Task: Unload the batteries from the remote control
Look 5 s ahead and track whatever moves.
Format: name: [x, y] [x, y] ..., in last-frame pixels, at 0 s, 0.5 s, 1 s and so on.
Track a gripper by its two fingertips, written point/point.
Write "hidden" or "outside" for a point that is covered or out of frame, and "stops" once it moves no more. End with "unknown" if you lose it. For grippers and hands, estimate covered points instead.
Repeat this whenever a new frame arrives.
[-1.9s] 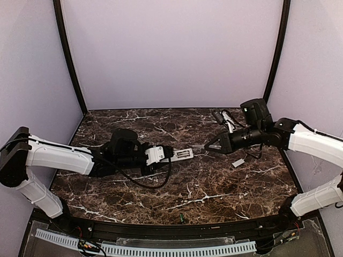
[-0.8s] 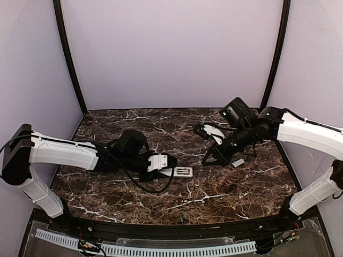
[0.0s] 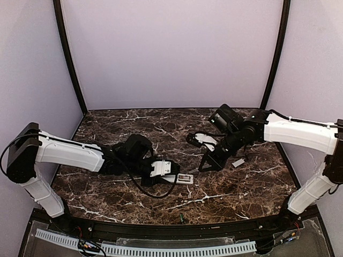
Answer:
white remote control: [174, 178] [174, 182] [173, 183] [173, 183] [173, 184] [173, 184] [172, 184] [171, 184] [171, 185] [172, 184] [173, 172]
thin clear-handled screwdriver: [199, 170] [197, 173] [196, 175] [195, 176] [194, 176] [194, 177] [192, 177] [190, 178] [192, 177] [196, 174] [203, 161]
small battery: [184, 177] [184, 182] [184, 183] [183, 183] [183, 184] [183, 184] [183, 184] [181, 184] [182, 185] [183, 184] [183, 170]
robot's left gripper: [169, 173]/[169, 182] [169, 177]/[168, 186] [169, 178]/[168, 186] [169, 179]/[168, 187] [169, 179]/[168, 188] [168, 179]/[168, 188] [168, 180]/[167, 188] [167, 180]/[166, 189] [164, 182]/[164, 190] [167, 179]/[167, 188] [169, 166]/[171, 175]
robot's right gripper: [200, 170]/[201, 168] [198, 174]/[200, 172] [198, 177]/[199, 175] [196, 176]/[197, 174] [195, 177]/[196, 175] [194, 178]/[196, 176] [193, 179]/[194, 177] [190, 179]/[191, 177] [188, 179]/[189, 177] [197, 173]/[198, 171] [207, 160]/[209, 159]

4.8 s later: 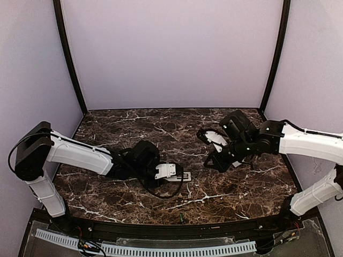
white remote control: [172, 177] [174, 162] [174, 152] [174, 145] [174, 144] [175, 146] [174, 148] [173, 152] [174, 158] [175, 161] [176, 166]
thin clear-handled screwdriver: [205, 165] [200, 152] [198, 148] [197, 147] [195, 145] [194, 147] [193, 149] [191, 153] [192, 156] [192, 159] [191, 162]
small battery: [182, 176] [184, 158] [183, 146] [182, 140] [182, 138] [183, 141] [182, 143] [181, 148] [183, 153] [183, 158] [183, 163]
robot's left gripper: [168, 173]/[168, 182] [168, 158]/[171, 167] [165, 146]/[169, 154] [165, 145]/[169, 152] [165, 144]/[170, 152] [166, 146]/[171, 154] [165, 149]/[170, 157] [165, 152]/[169, 161] [167, 158]/[170, 166] [168, 162]/[172, 170] [170, 165]/[173, 173]
robot's right gripper: [205, 164]/[207, 163] [201, 152]/[203, 152] [197, 150]/[199, 151] [197, 149]/[199, 149] [196, 146]/[198, 146] [195, 147]/[197, 148] [193, 149]/[195, 149] [192, 151]/[193, 152] [192, 155]/[194, 155] [192, 159]/[194, 159] [191, 162]/[193, 162]

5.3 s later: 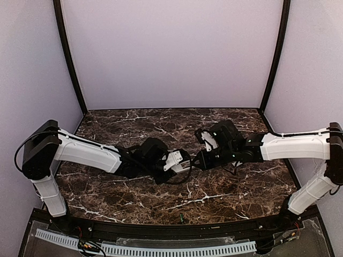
white remote control: [177, 168] [177, 171] [175, 171] [175, 171] [175, 171] [176, 170] [178, 169] [182, 166] [182, 166] [180, 161] [166, 155]
thin clear-handled screwdriver: [192, 163] [192, 166] [189, 168] hidden hidden hidden hidden hidden [206, 164] [209, 159] [212, 153]
small battery: [185, 165] [185, 168] [183, 168] hidden hidden hidden hidden hidden [209, 161] stops
robot's left gripper: [172, 167]/[176, 174] [173, 170]/[176, 178] [171, 171]/[175, 177] [171, 171]/[175, 177] [174, 170]/[178, 175] [174, 170]/[178, 175] [177, 167]/[180, 173] [178, 166]/[182, 172] [176, 164]/[180, 171] [174, 161]/[178, 168] [166, 154]/[171, 161]
robot's right gripper: [192, 163]/[194, 163] [192, 166]/[194, 166] [188, 170]/[191, 169] [187, 172]/[189, 170] [189, 170]/[191, 169] [190, 170]/[192, 168] [194, 168]/[196, 166] [202, 166]/[204, 165] [207, 168]/[209, 166] [211, 160]/[213, 158] [215, 151]/[217, 149]

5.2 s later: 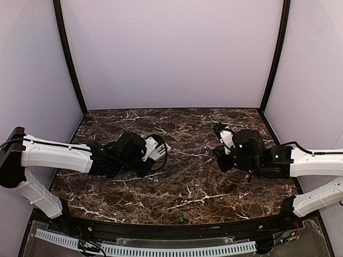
white remote control: [158, 153] [120, 156] [116, 160] [115, 163] [115, 165] [115, 165] [115, 165] [115, 165] [115, 165] hidden hidden
thin clear-handled screwdriver: [212, 150] [210, 154] [210, 155] [209, 156] [207, 157] [202, 156] [191, 161] [183, 166] [177, 172] [177, 174] [177, 175]
robot's left gripper: [148, 155]/[154, 161] [114, 158]/[122, 160] [111, 163]/[118, 165] [106, 166]/[120, 168] [102, 160]/[121, 164] [109, 146]/[126, 152] [136, 152]/[147, 166] [157, 163]/[160, 180] [169, 170]/[170, 180] [173, 176]/[173, 180] [174, 177]/[174, 179]
robot's right gripper: [214, 150]/[216, 148] [212, 153]/[214, 152] [212, 154]/[214, 153] [210, 156]/[212, 154] [209, 157]/[211, 156] [202, 157]/[204, 156] [191, 159]/[192, 158] [179, 170]/[180, 169] [177, 175]/[177, 173] stops

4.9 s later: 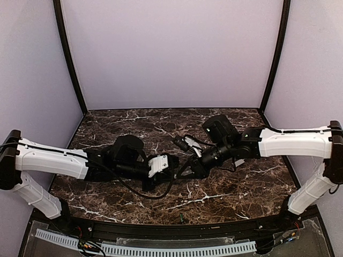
thin clear-handled screwdriver: [177, 175] [176, 175] [172, 169] [165, 157] [143, 154] [131, 161] hidden hidden [125, 169] stops
robot's left gripper: [174, 177]/[174, 179] [174, 176]/[174, 178] [168, 171]/[169, 173] [156, 165]/[157, 166] [137, 161]/[139, 162] [127, 169]/[128, 169] [123, 173]/[125, 173] [115, 172]/[124, 172] [108, 156]/[122, 157] [79, 136]/[101, 136] [67, 139]/[86, 139]
robot's right gripper: [178, 177]/[178, 176] [177, 176]/[179, 173] [174, 172]/[184, 162] [183, 150]/[197, 139] [199, 142]/[215, 131] [202, 143]/[218, 134] [202, 144]/[218, 135] [203, 145]/[219, 135] [213, 137]/[232, 130] [225, 132]/[247, 125] [243, 123]/[265, 121]

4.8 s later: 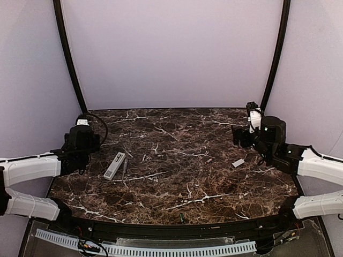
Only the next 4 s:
robot's left gripper: [72, 135]/[92, 136] [69, 140]/[87, 140] [74, 138]/[91, 138] [75, 139]/[94, 139] stops
robot's right gripper: [232, 126]/[255, 121] [249, 126]/[270, 126] [256, 141]/[275, 140] [259, 135]/[277, 134] [255, 135]/[272, 133] stops

